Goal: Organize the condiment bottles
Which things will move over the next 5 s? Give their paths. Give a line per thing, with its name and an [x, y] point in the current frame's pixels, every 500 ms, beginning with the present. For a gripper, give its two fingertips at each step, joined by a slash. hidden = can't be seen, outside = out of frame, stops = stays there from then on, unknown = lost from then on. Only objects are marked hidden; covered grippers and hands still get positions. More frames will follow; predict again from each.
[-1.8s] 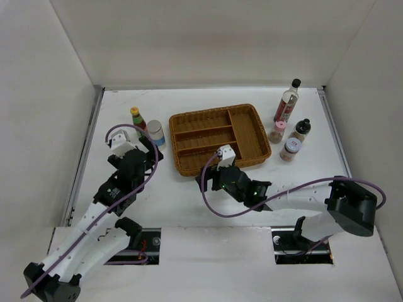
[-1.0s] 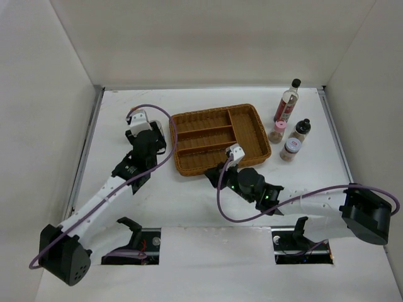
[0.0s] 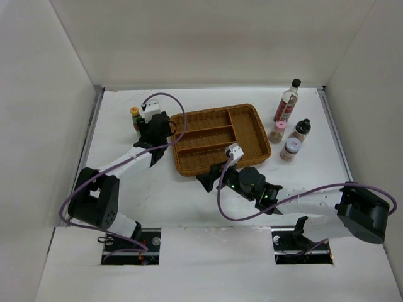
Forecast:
yellow-capped sauce bottle: [139, 124] [139, 124] [139, 124] [139, 124] hidden hidden hidden hidden [181, 133] hidden hidden
robot's left gripper: [149, 129]/[162, 126] [157, 110]/[172, 107] [174, 111]/[187, 109] [175, 112]/[194, 110] [139, 107]/[159, 99] [127, 122]/[143, 114] [130, 115]/[140, 110] [133, 117]/[140, 114] [154, 115]/[162, 113] [175, 116]/[183, 115] [181, 122]/[189, 122]
robot's right gripper: [196, 175]/[209, 166] [202, 170]/[216, 163] [204, 168]/[217, 161] [205, 167]/[218, 161] [205, 166]/[219, 160] [204, 167]/[219, 160] [204, 167]/[218, 161] [204, 167]/[218, 161] [206, 165]/[220, 159] stops

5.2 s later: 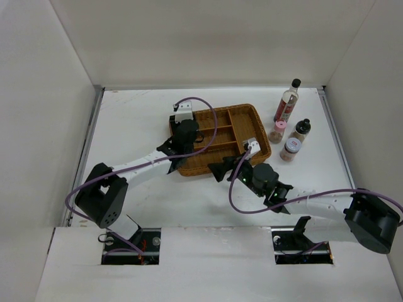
short white-lidded jar: [290, 149] [290, 149] [290, 149] [290, 149] [290, 149] [290, 150] hidden [198, 155] hidden [186, 159] [186, 159]
robot's left gripper: [181, 124]/[189, 123] [174, 122]/[194, 120] [149, 133]/[173, 126] [134, 163]/[151, 151] [141, 165]/[156, 153] stops
robot's right gripper: [208, 164]/[222, 158] [212, 162]/[220, 159] [218, 160]/[219, 159] [247, 137]/[261, 140] [285, 134]/[304, 144] [287, 141]/[300, 148] [265, 132]/[280, 137] [189, 148]/[203, 145] [179, 158]/[194, 152] [207, 131]/[226, 128] [272, 118]/[292, 125]

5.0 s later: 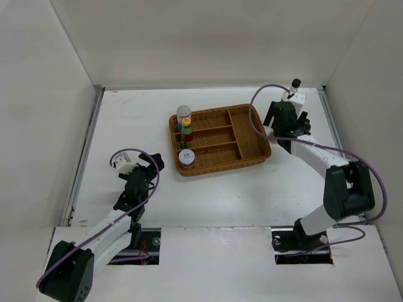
pink-capped spice jar: [277, 132] [276, 131] [265, 105] [246, 113] [243, 115] stops
tall clear bottle with red label: [286, 103] [286, 103] [286, 103] [286, 103] [286, 103] [286, 103] [286, 103] [287, 102] [279, 99] [254, 125] [250, 119]
robot's right gripper: [272, 118]/[292, 125] [276, 121]/[285, 124] [265, 93]/[277, 96] [244, 104]/[255, 105] [238, 108]/[252, 109] [256, 88]/[275, 92] [283, 88]/[302, 93] [288, 84]/[296, 85] [285, 82]/[294, 84] [254, 98]/[262, 98] [249, 99]/[257, 100]

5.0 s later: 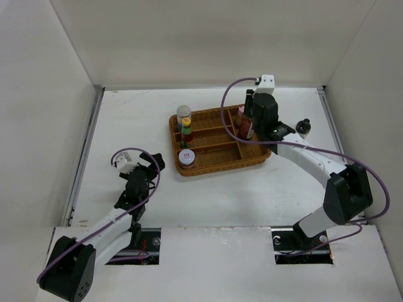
black-capped spice jar: [300, 132] [300, 132] [300, 132] [300, 132] [300, 132] [298, 134] [293, 137] [262, 143] hidden [253, 147] [253, 147]
robot's right gripper: [249, 99]/[257, 99] [247, 101]/[255, 101] [249, 102]/[258, 102] [253, 100]/[274, 103] [299, 122]/[317, 134] [297, 120]/[313, 131] [293, 128]/[306, 136] [258, 132]/[273, 136] [245, 138]/[265, 141] [291, 135]/[305, 149] [290, 149]/[299, 165]

